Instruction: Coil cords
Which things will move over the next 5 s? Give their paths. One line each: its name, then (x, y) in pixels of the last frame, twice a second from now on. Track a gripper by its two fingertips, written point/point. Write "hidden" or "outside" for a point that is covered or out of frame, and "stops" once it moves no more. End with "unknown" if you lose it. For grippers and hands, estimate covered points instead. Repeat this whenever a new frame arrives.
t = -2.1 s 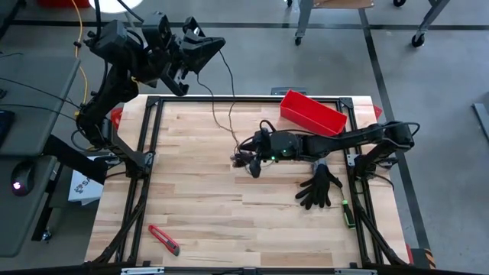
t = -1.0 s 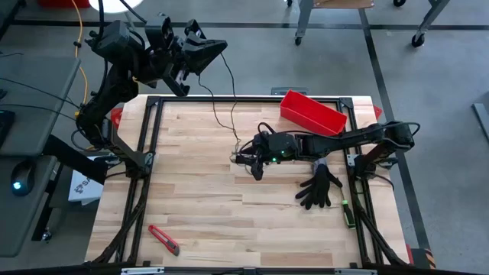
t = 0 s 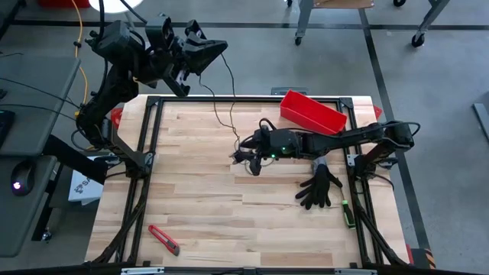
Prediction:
black spool: hidden hidden hidden hidden hidden hidden hidden (267, 159) (269, 155) (272, 151) (266, 141)
thin dark cord: (231, 121) (231, 121) (231, 121) (230, 121) (230, 121) (231, 121) (233, 130) (241, 156) (253, 159) (266, 157) (266, 154)
robot's left gripper: (226, 43)/(226, 43) (226, 43)/(226, 43) (226, 44)/(226, 44) (226, 43)/(226, 43) (226, 44)/(226, 44) (226, 44)/(226, 44) (204, 52)/(205, 53) (194, 106)/(198, 111) (215, 148)/(217, 153) (220, 133)/(222, 138) (246, 131)/(247, 137)
robot's right gripper: (236, 154)/(239, 147) (236, 151)/(239, 144) (233, 151)/(236, 145) (231, 148)/(232, 145) (228, 152)/(232, 145) (229, 150)/(230, 147) (243, 148)/(243, 148) (260, 148)/(260, 148) (265, 130)/(265, 130) (272, 138)/(272, 138) (264, 128)/(264, 128)

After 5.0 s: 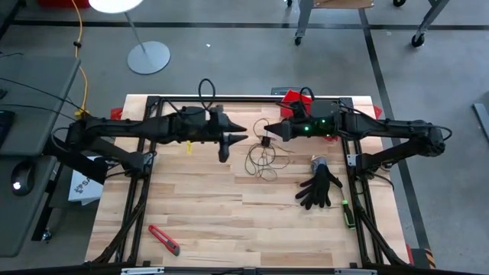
black spool: (266, 141) (261, 142) (262, 142) (261, 142) (253, 140) (251, 139) (255, 134) (257, 121) (255, 111) (235, 95) (243, 111)
robot's left gripper: (246, 131)/(247, 137) (257, 131)/(258, 138) (256, 134)/(256, 140) (256, 136)/(256, 138) (243, 133)/(243, 133) (244, 137)/(244, 137) (246, 133)/(246, 133) (247, 117)/(247, 117) (245, 106)/(245, 106) (225, 93)/(225, 93) (233, 116)/(233, 116)
robot's right gripper: (264, 128)/(264, 128) (258, 128)/(258, 128) (257, 129)/(257, 129) (257, 133)/(257, 133) (262, 131)/(262, 131) (264, 125)/(264, 125) (265, 128)/(265, 128) (254, 130)/(254, 130) (247, 133)/(247, 133) (255, 136)/(259, 130) (257, 129)/(259, 119)

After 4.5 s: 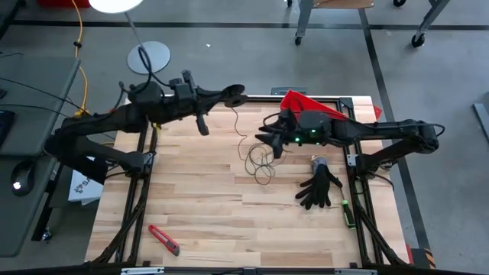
black spool: (235, 95) (243, 111) (250, 123) (252, 124) (253, 124) (253, 121) (253, 124) (252, 135) (251, 147) (248, 144) (248, 133)
thin dark cord: (259, 153) (259, 157) (258, 160) (259, 161) (259, 161) (260, 161) (260, 160) (257, 158) (256, 157) (257, 160) (254, 162)
robot's left gripper: (225, 93)/(225, 93) (233, 116)/(233, 116) (241, 119)/(241, 119) (244, 119)/(244, 119) (226, 113)/(227, 117) (244, 131)/(244, 137) (252, 128)/(252, 135) (240, 131)/(240, 131) (239, 130)/(239, 130) (251, 137)/(251, 137) (220, 167)/(220, 167)
robot's right gripper: (255, 136)/(259, 130) (257, 129)/(259, 119) (257, 133)/(259, 123) (256, 133)/(256, 131) (258, 130)/(258, 130) (257, 127)/(257, 127) (257, 127)/(257, 127) (257, 135)/(257, 135) (256, 152)/(256, 152) (251, 152)/(251, 152) (254, 132)/(254, 132)

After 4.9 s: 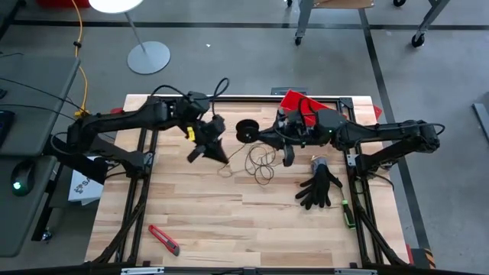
black spool: (248, 131) (250, 141) (252, 151) (250, 160) (248, 163) (248, 154) (248, 137) (249, 131) (250, 128) (248, 130) (246, 131)
thin dark cord: (254, 163) (255, 159) (256, 155) (257, 152) (262, 152) (261, 161) stops
robot's left gripper: (225, 164)/(225, 164) (213, 155)/(213, 155) (231, 126)/(231, 126) (243, 118)/(243, 118) (259, 114)/(259, 114) (256, 138)/(256, 138) (239, 157)/(238, 158) (223, 133)/(224, 139) (220, 119)/(222, 128) (237, 131)/(237, 140) (237, 137)/(236, 145)
robot's right gripper: (253, 135)/(253, 135) (262, 138)/(262, 138) (257, 154)/(257, 154) (257, 164)/(257, 164) (256, 166)/(256, 166) (256, 158)/(256, 158) (254, 141)/(254, 141) (252, 133)/(252, 133) (253, 133)/(253, 133) (249, 140)/(249, 140) (249, 139)/(249, 139)

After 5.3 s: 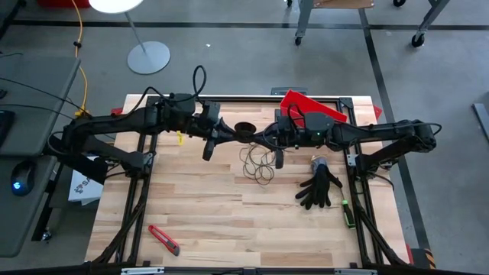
black spool: (245, 132) (237, 125) (221, 107) (222, 104) (222, 101) (222, 98) (222, 102) (220, 120) (222, 131) (227, 115) (228, 127)
robot's left gripper: (239, 136)/(239, 138) (229, 128)/(229, 129) (214, 111)/(214, 111) (216, 110)/(216, 110) (214, 104)/(214, 104) (220, 106)/(220, 106) (216, 110)/(216, 110) (213, 124)/(213, 124) (216, 130)/(216, 130) (222, 118)/(222, 118) (224, 135)/(224, 135)
robot's right gripper: (248, 138)/(248, 138) (248, 137)/(249, 134) (242, 142)/(244, 134) (235, 132)/(239, 124) (234, 131)/(238, 123) (235, 130)/(237, 125) (229, 135)/(229, 134) (209, 134)/(209, 134) (209, 127)/(209, 127) (209, 124)/(209, 124) (209, 113)/(209, 113)

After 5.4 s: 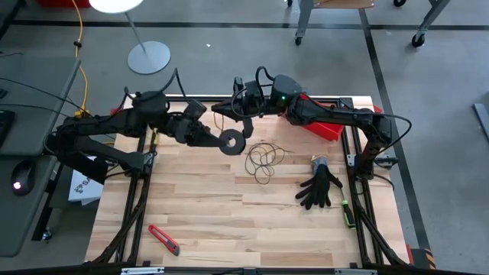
black spool: (231, 142) (225, 147) (222, 123) (218, 100) (215, 76) (213, 74) (210, 72) (211, 74) (221, 93) (225, 105) (222, 102)
robot's left gripper: (225, 146)/(225, 146) (219, 149)/(219, 149) (204, 112)/(204, 112) (209, 88)/(209, 88) (210, 82)/(210, 82) (205, 82)/(205, 82) (205, 79)/(205, 79) (206, 79)/(206, 79) (215, 96)/(215, 96) (221, 124)/(221, 124) (217, 99)/(217, 99)
robot's right gripper: (212, 109)/(212, 109) (220, 104)/(220, 104) (234, 108)/(234, 108) (229, 116)/(229, 116) (228, 116)/(228, 108) (228, 119)/(229, 111) (229, 115)/(230, 110) (228, 115)/(228, 115) (211, 115)/(211, 115) (213, 103)/(213, 103) (212, 108)/(212, 108)

